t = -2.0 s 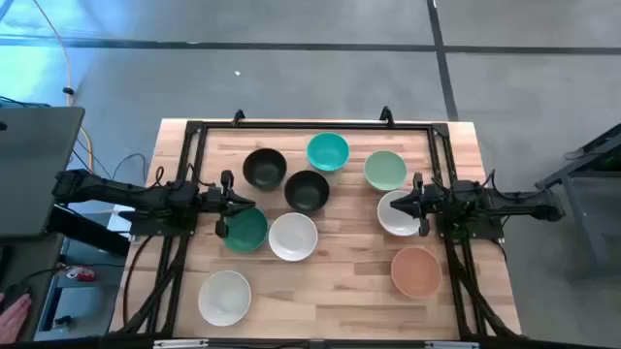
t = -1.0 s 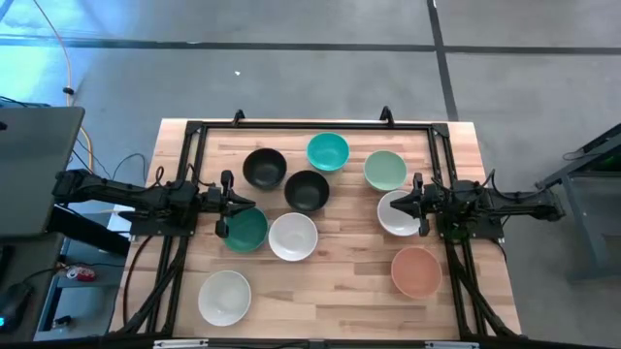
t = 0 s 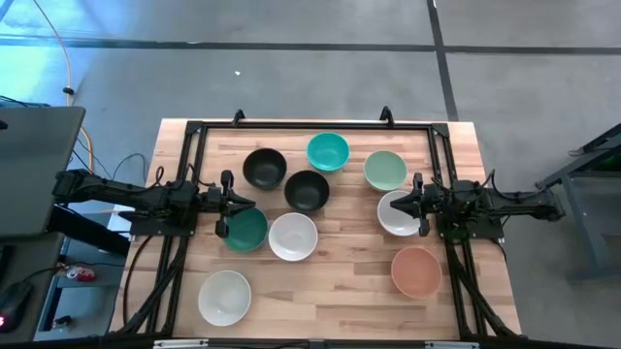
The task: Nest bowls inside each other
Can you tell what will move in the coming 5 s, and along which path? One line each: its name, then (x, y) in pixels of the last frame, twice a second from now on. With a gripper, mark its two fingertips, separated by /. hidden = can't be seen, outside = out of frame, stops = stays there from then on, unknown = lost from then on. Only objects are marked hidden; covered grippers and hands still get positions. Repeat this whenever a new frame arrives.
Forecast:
robot's right gripper: (390, 205)/(390, 204) (390, 205)/(390, 204) (390, 205)/(390, 203) (390, 205)/(390, 204) (390, 196)/(390, 195) (391, 190)/(392, 189) (393, 195)/(393, 194) (404, 186)/(404, 185) (412, 166)/(412, 165) (429, 129)/(430, 129) (417, 142)/(417, 140)

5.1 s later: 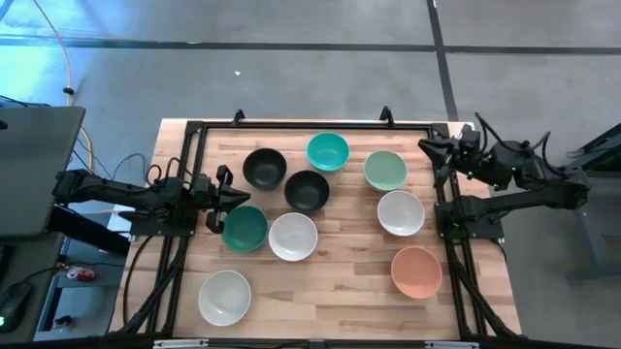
robot's right gripper: (416, 144)/(417, 142) (422, 138)/(423, 137) (426, 143)/(427, 143) (430, 150)/(434, 150) (417, 176)/(420, 173) (413, 175)/(415, 169) (411, 180)/(414, 169) (403, 170)/(407, 158) (397, 182)/(400, 171) (397, 175)/(402, 166) (406, 178)/(413, 171)

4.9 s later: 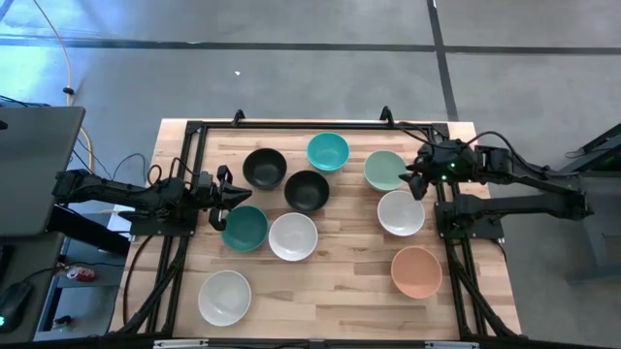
robot's right gripper: (399, 176)/(405, 169) (414, 163)/(424, 161) (405, 159)/(415, 156) (402, 160)/(412, 158) (407, 164)/(418, 163) (399, 165)/(410, 163) (399, 166)/(405, 165) (401, 165)/(403, 165) stops

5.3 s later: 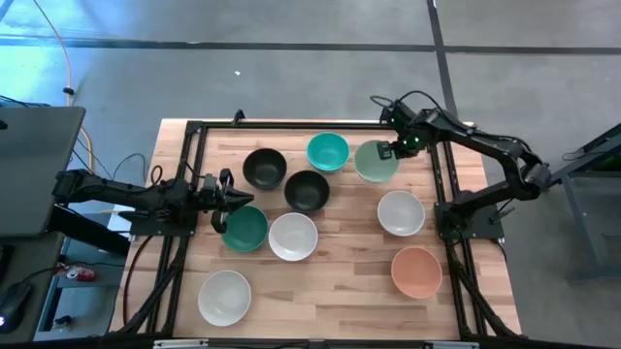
light green bowl: (376, 161) (360, 162) (345, 166) (326, 170) (310, 178) (308, 186) (307, 187) (307, 189) stops
robot's left gripper: (254, 197)/(254, 198) (254, 192)/(254, 193) (254, 185)/(254, 186) (254, 185)/(254, 186) (254, 187)/(254, 188) (255, 189)/(255, 190) (255, 189)/(255, 190) (255, 189)/(255, 190) (255, 190)/(255, 190) (255, 190)/(255, 191) (254, 183)/(254, 183)
robot's right gripper: (395, 155)/(395, 155) (380, 156)/(380, 156) (366, 162)/(366, 162) (345, 164)/(345, 164) (328, 168)/(328, 168) (327, 174)/(327, 174) (325, 176)/(325, 176) (327, 177)/(327, 177) (326, 184)/(326, 184) (325, 180)/(329, 178) (323, 171)/(328, 167)

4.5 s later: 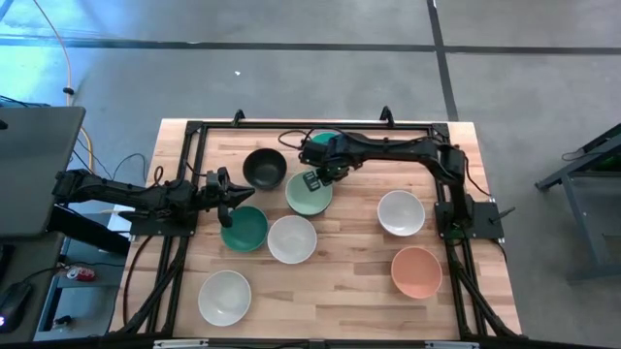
black bowl: (264, 169) (264, 169) (264, 169) (264, 169) (264, 169) (263, 170) (262, 172) (260, 173) (265, 160) (277, 163) (294, 171)
robot's left gripper: (255, 190)/(255, 191) (254, 183)/(254, 183) (238, 162)/(239, 163) (239, 159)/(244, 167) (241, 150)/(245, 157) (250, 145)/(253, 152) (250, 151)/(254, 158) (253, 155)/(253, 156) (258, 143)/(258, 143) (268, 135)/(268, 135) (290, 163)/(290, 163)
robot's right gripper: (325, 180)/(329, 178) (323, 171)/(328, 167) (340, 150)/(345, 144) (348, 152)/(351, 145) (348, 158)/(351, 150) (353, 164)/(355, 156) (361, 159)/(363, 151) (362, 155)/(364, 147) stops

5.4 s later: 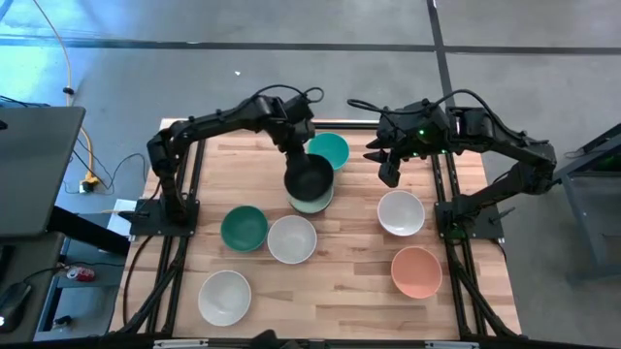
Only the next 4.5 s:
black bowl: (309, 177) (311, 180) (313, 188) (310, 191) stops
robot's left gripper: (303, 157)/(303, 157) (305, 160)/(305, 160) (307, 169)/(307, 169) (304, 169)/(304, 169) (305, 175)/(305, 175) (305, 172)/(306, 175) (306, 144)/(309, 151) (300, 131)/(306, 135) (311, 139)/(316, 143) (307, 139)/(312, 143)
robot's right gripper: (364, 156)/(366, 148) (364, 156)/(366, 148) (364, 159)/(367, 152) (365, 164)/(367, 156) (365, 164)/(367, 156) (365, 165)/(367, 157) (373, 160)/(376, 153) (370, 161)/(374, 154) (369, 162)/(373, 155) (369, 168)/(373, 161)

